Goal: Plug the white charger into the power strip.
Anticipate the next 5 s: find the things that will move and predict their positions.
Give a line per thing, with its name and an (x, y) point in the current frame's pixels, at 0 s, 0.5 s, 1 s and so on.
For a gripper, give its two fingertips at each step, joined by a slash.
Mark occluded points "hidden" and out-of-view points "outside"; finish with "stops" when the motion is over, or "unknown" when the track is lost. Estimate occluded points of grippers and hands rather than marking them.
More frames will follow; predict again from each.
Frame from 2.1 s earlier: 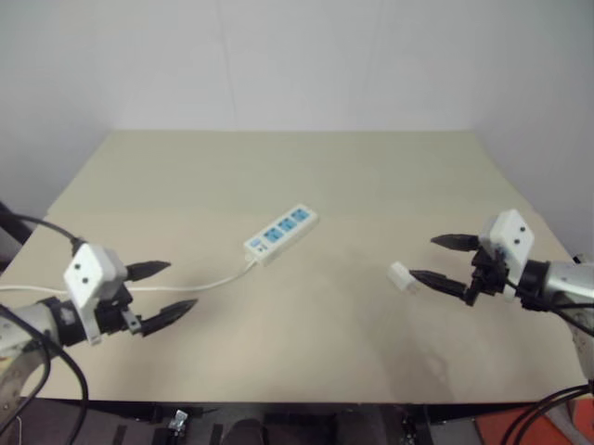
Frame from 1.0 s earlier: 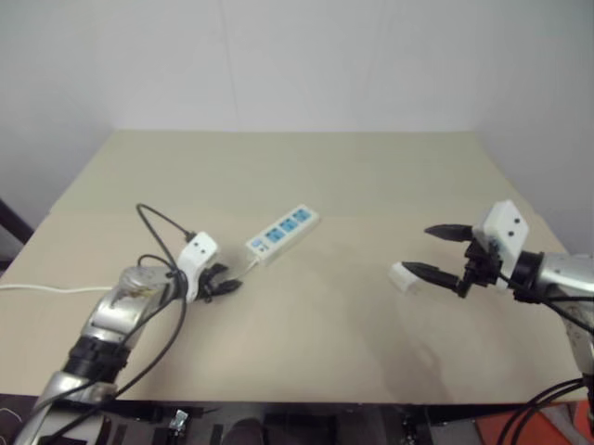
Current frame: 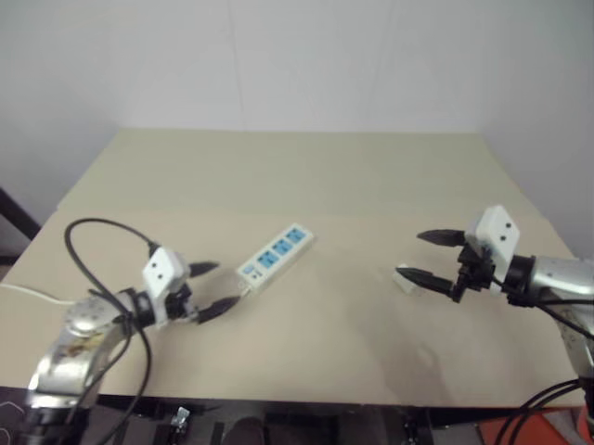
white power strip with blue sockets: (276, 258) (271, 258) (273, 258) (280, 260) (297, 273) (302, 291) (306, 310) (308, 317) stops
white charger: (404, 277) (404, 277) (405, 277) (407, 277) (407, 277) (407, 277) (407, 277) (407, 277) (407, 277) (400, 268) (360, 230)
left gripper: (220, 264)/(240, 297) (239, 252)/(263, 279) (248, 256)/(272, 280) (255, 261)/(278, 284) (265, 267)/(283, 298) (271, 280)/(284, 315) (277, 293)/(285, 332) (278, 299)/(284, 338) stops
right gripper: (417, 235)/(394, 269) (415, 232)/(393, 266) (416, 231)/(393, 264) (417, 225)/(392, 259) (418, 215)/(392, 247) (414, 228)/(390, 253) (411, 241)/(388, 260) (413, 258)/(387, 275) (412, 266)/(386, 281) (399, 260)/(384, 272) (353, 222)/(346, 230)

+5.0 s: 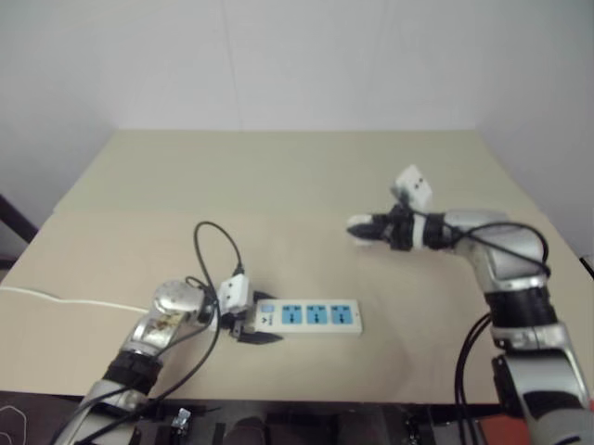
white charger: (360, 230) (314, 273) (297, 284) (293, 285) (290, 288) (287, 294) (284, 298) (288, 302) stops
right gripper: (353, 222)/(346, 230) (303, 262)/(299, 279) (289, 273)/(283, 290) (284, 274)/(279, 290) (282, 277)/(277, 293) (279, 282)/(274, 299) (276, 287)/(271, 305) (280, 291)/(275, 309) (288, 289)/(283, 311) (296, 287)/(293, 314) (313, 282)/(309, 317)

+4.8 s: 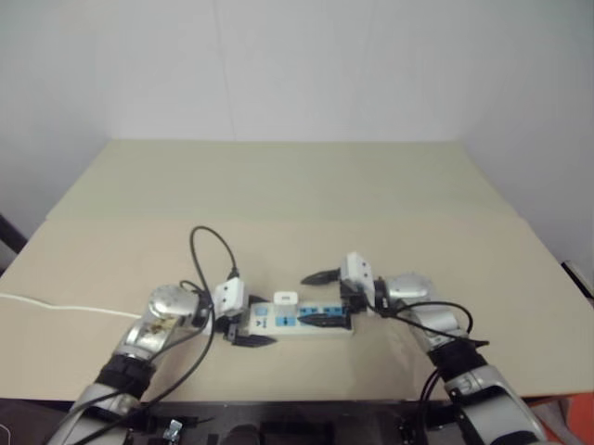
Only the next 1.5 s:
left gripper: (271, 301)/(278, 340) (266, 299)/(268, 341) (210, 283)/(211, 326) (206, 279)/(209, 325)
right gripper: (301, 282)/(297, 319) (331, 282)/(328, 315) (404, 261)/(399, 299) (419, 257)/(413, 296)

